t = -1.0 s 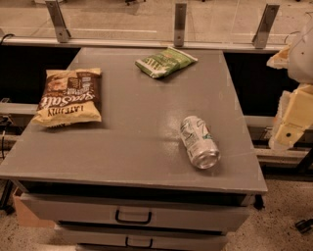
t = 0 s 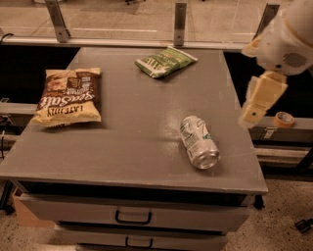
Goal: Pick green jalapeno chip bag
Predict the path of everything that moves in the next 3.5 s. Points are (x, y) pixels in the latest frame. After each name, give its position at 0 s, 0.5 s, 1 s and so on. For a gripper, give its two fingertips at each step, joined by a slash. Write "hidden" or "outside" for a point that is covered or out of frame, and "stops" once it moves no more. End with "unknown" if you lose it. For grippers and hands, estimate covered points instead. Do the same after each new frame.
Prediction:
green jalapeno chip bag: (165, 63) (165, 63) (165, 63) (165, 63) (165, 63) (161, 61) (159, 58) (163, 44)
robot gripper with yellow fingers: (244, 125)/(243, 51) (215, 106)/(223, 49) (185, 86)/(202, 46) (169, 81)/(186, 47) (160, 81)/(176, 51) (161, 74)/(171, 54) (166, 62)/(169, 53) (175, 45)/(176, 37)

